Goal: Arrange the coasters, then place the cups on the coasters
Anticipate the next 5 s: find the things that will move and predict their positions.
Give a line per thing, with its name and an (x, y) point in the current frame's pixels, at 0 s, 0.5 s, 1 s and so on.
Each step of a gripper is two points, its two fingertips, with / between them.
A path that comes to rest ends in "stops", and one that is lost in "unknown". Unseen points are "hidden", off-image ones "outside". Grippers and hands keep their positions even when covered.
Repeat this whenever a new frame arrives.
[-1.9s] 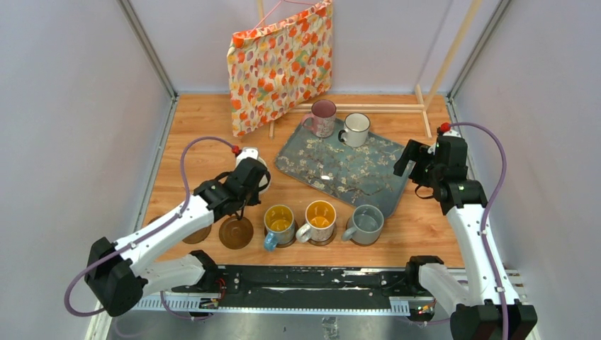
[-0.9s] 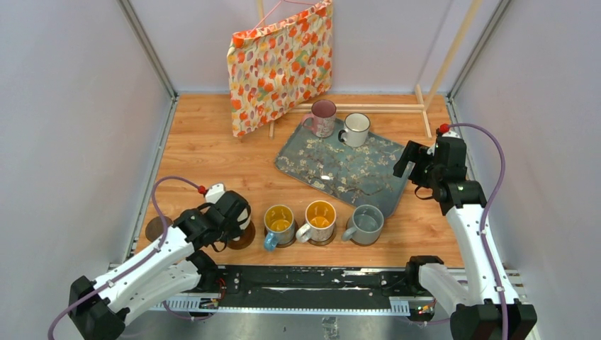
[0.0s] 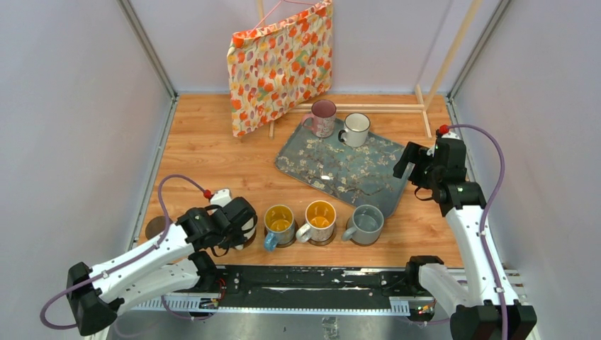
robot's left gripper: (238, 240)/(241, 239) (235, 236)/(238, 235) (234, 235)/(238, 234) (234, 237)/(239, 235) (232, 240)/(239, 237) (233, 238)/(237, 237) (229, 240)/(238, 236) (223, 235)/(244, 228) (220, 215)/(249, 208) (232, 182)/(263, 183) (288, 151)/(315, 163)

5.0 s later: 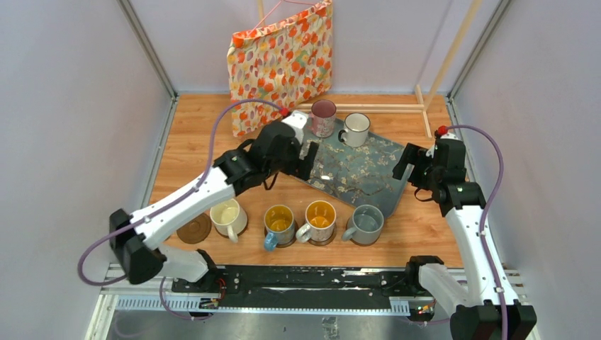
pink mug: (321, 119) hidden (321, 119) (321, 119) (321, 119) (320, 120) (319, 121) (318, 121) (318, 121) (313, 126) (297, 126)
robot's left gripper: (285, 153)/(312, 165) (321, 130)/(344, 144) (308, 117)/(329, 130) (307, 110)/(326, 122) (308, 120)/(322, 130) (310, 132)/(322, 139) (308, 119)/(320, 123) (311, 124)/(323, 128) (313, 128)/(318, 130) (310, 131)/(314, 132) (292, 131)/(296, 132)

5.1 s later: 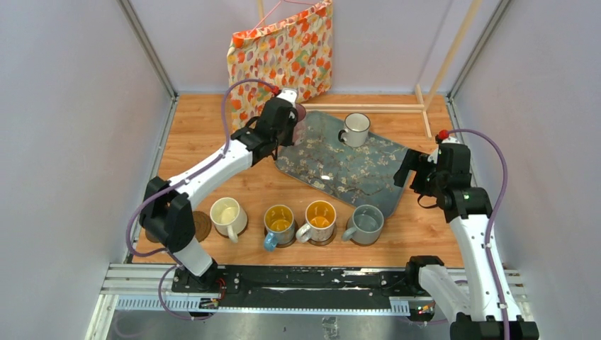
pink mug: (292, 125) (256, 135) (206, 164) hidden hidden hidden hidden hidden hidden hidden (186, 217)
robot's left gripper: (287, 132)/(291, 133) (250, 148)/(255, 148) (207, 178)/(212, 177) (190, 201)/(193, 198) (189, 216)/(193, 213) (188, 221)/(191, 218) (188, 222)/(191, 219) (190, 224)/(193, 220) (194, 231)/(200, 222) (190, 239)/(205, 218) (178, 230)/(198, 206)
robot's right gripper: (395, 176)/(423, 184) (393, 175)/(421, 182) (388, 176)/(416, 182) (382, 179)/(409, 183) (381, 180)/(408, 184) (378, 182)/(406, 185) (378, 183)/(406, 185) (376, 184)/(405, 186) (375, 184)/(404, 186) (378, 183)/(407, 185) (382, 181)/(411, 183)

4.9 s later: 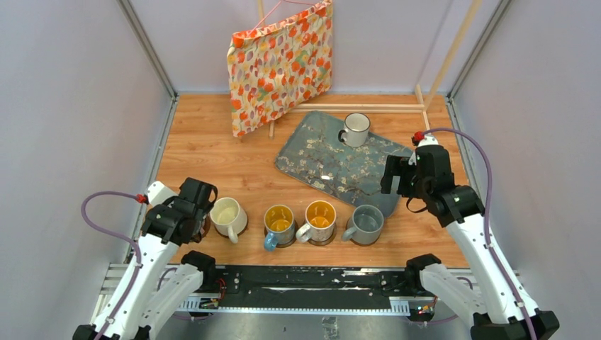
white mug with black rim: (355, 130) (355, 130) (355, 130) (355, 130) (355, 130) (355, 130) (355, 130) (355, 130) (355, 130) (357, 130) (343, 132)
robot's left gripper: (180, 232)/(200, 207) (159, 215)/(183, 191) (167, 175)/(198, 160) (241, 141)/(269, 140) (311, 126)/(334, 138) (335, 131)/(352, 145) (340, 129)/(354, 143) (343, 133)/(350, 141) (344, 134)/(349, 139) (347, 136)/(349, 137) (335, 138)/(337, 139)
robot's right gripper: (382, 181)/(411, 183) (382, 182)/(411, 183) (381, 182)/(411, 184) (386, 179)/(417, 182) (394, 175)/(426, 179) (399, 178)/(431, 182) stops

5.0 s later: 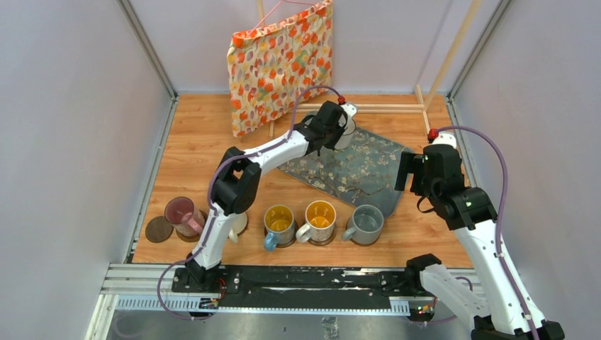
white mug with black rim: (342, 132) (313, 122) (253, 128) (182, 157) (146, 189) (131, 211) (135, 220) (141, 221) stops
robot's left gripper: (333, 138)/(335, 139) (306, 130)/(309, 131) (255, 139)/(258, 139) (188, 166)/(191, 165) (156, 204)/(159, 202) (143, 218)/(145, 215) (151, 227)/(152, 224) (155, 224)/(156, 222) stops
robot's right gripper: (401, 177)/(434, 180) (402, 177)/(435, 181) (397, 178)/(430, 181) (393, 180)/(425, 181) (386, 185)/(417, 184) stops

